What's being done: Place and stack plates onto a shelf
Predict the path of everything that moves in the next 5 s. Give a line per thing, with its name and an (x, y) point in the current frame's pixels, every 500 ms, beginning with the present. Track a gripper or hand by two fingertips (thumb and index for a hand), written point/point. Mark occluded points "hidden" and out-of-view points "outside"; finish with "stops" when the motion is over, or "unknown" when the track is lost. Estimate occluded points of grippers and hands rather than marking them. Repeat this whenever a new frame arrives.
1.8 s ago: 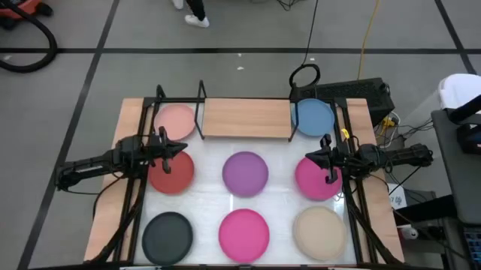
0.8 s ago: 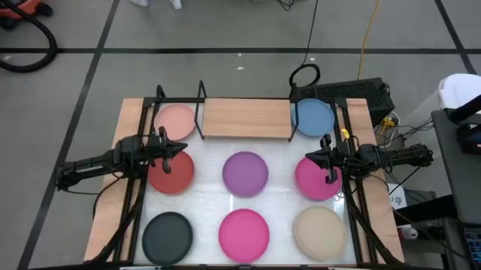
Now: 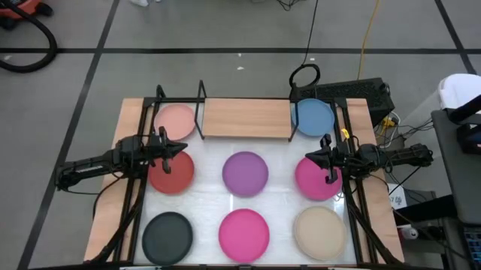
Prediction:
robot's right gripper: (306, 155)/(306, 155) (306, 155)/(306, 155) (306, 155)/(306, 155) (306, 155)/(306, 155) (306, 154)/(306, 154) (300, 150)/(300, 150) (291, 149)/(291, 148) (281, 164)/(282, 159) (272, 184)/(270, 176) (264, 190)/(262, 182) (261, 187)/(260, 183)

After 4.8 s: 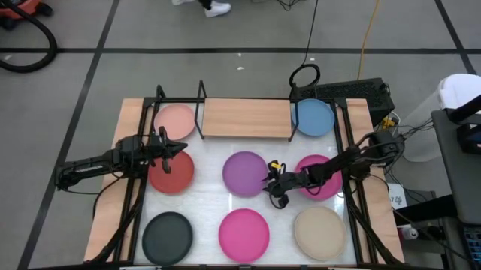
purple plate: (245, 174) (249, 157) (255, 141) (261, 125) (265, 115) stops
robot's left gripper: (188, 145)/(188, 146) (188, 145)/(188, 146) (188, 145)/(188, 146) (188, 145)/(188, 146) (188, 145)/(188, 146) (188, 145)/(188, 146) (188, 145)/(188, 146) (186, 142)/(186, 142) (179, 133)/(179, 133) (189, 136)/(189, 136) (181, 136)/(185, 140)
robot's right gripper: (262, 188)/(260, 181) (257, 182)/(257, 182) (256, 136)/(256, 136) (261, 130)/(261, 130) (259, 135)/(259, 132) (256, 140)/(256, 135) (274, 165)/(274, 160) (280, 169)/(280, 164) stops

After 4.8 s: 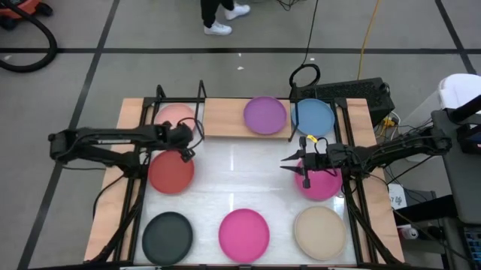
light pink plate: (174, 121) (174, 121) (174, 121) (174, 119) (196, 109) (217, 98) (239, 87) (251, 95) (264, 103) stops
robot's left gripper: (185, 140)/(187, 142) (180, 135)/(185, 140) (182, 137)/(184, 139) (185, 133)/(185, 133) (180, 113)/(180, 113) (200, 92)/(200, 93) (243, 110)/(243, 110) (260, 120)/(260, 121) stops
robot's right gripper: (280, 166)/(280, 161) (280, 166)/(280, 161) (280, 166)/(280, 161) (280, 166)/(280, 162) (280, 166)/(280, 162) (280, 166)/(280, 161) (291, 157)/(291, 152) (297, 152)/(297, 147) stops

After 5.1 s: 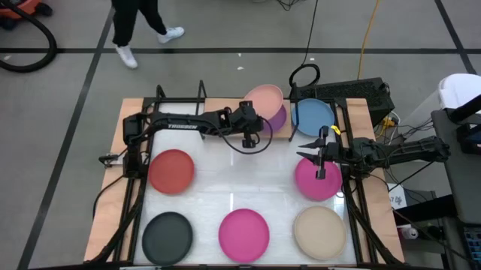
light pink plate: (263, 103) (263, 107) (264, 112) stops
hand on the left: outside outside outside outside outside (83, 22)/(86, 28) (95, 18)/(100, 26) (119, 19)/(122, 26) (137, 29)/(139, 33) (145, 39)/(147, 43) (144, 30)/(147, 34)
hand on the right: outside outside outside outside outside outside outside (124, 18)/(130, 25) (155, 22)/(158, 28) (162, 15)/(164, 20) (147, 6)/(149, 6)
robot's left gripper: (260, 121)/(260, 123) (258, 121)/(259, 124) (260, 122)/(260, 126) (260, 123)/(260, 127) (260, 116)/(261, 120) (239, 119)/(241, 123) (224, 136)/(226, 139) (224, 141)/(224, 141) stops
robot's right gripper: (297, 152)/(297, 147) (297, 152)/(297, 147) (297, 152)/(297, 147) (297, 152)/(297, 147) (296, 153)/(297, 148) (296, 153)/(297, 149) (296, 153)/(297, 148) (297, 147)/(298, 142) (300, 149)/(301, 145) (302, 145)/(305, 141) (304, 137)/(309, 129)

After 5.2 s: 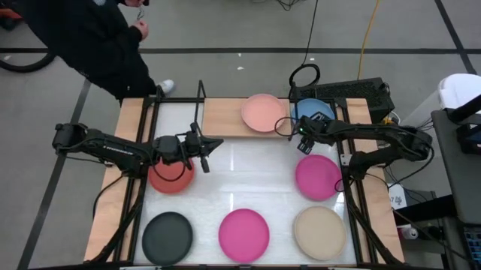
blue plate: (313, 117) (314, 117) (319, 113) (322, 98) (303, 82) (277, 84) (271, 94) (265, 104) (262, 110) stops
hand on the left: (142, 21)/(146, 25) (143, 6)/(144, 9) (143, 0)/(142, 3) outside (119, 22)/(121, 26) (99, 38)/(101, 42) (92, 24)/(94, 28) (85, 9)/(86, 14) (81, 1)/(82, 6) outside outside
hand on the right: (140, 3)/(142, 1) outside outside outside outside (114, 18)/(120, 19) outside outside outside outside outside
robot's right gripper: (306, 137)/(311, 129) (307, 138)/(311, 133) (309, 133)/(309, 133) (311, 111)/(311, 111) (297, 96)/(297, 96) (268, 106)/(268, 106) (259, 117)/(259, 117) (261, 123)/(261, 123) (262, 128)/(263, 124) (271, 138)/(271, 131) (291, 162)/(291, 156)

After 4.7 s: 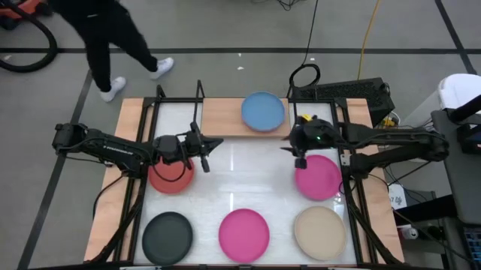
black plate: (167, 238) (167, 238) (167, 238) (167, 238) (167, 238) (167, 238) (167, 238) (167, 239) (178, 233) (201, 204) (233, 149)
robot's left gripper: (224, 140)/(224, 140) (224, 140)/(224, 141) (226, 146)/(226, 146) (210, 162)/(210, 162) (208, 185)/(208, 187) (193, 185)/(197, 193) (184, 214)/(183, 223) (185, 213)/(183, 221) (185, 218)/(185, 218) (203, 166)/(203, 166) (231, 108)/(231, 108)
robot's right gripper: (281, 148)/(282, 141) (296, 168)/(296, 162) (293, 173)/(293, 167) (279, 170)/(279, 163) (280, 169)/(279, 162) (280, 169)/(279, 163) (279, 169)/(279, 162) (279, 169)/(278, 162) (279, 169)/(278, 162) (282, 165)/(282, 159) (294, 154)/(294, 147)

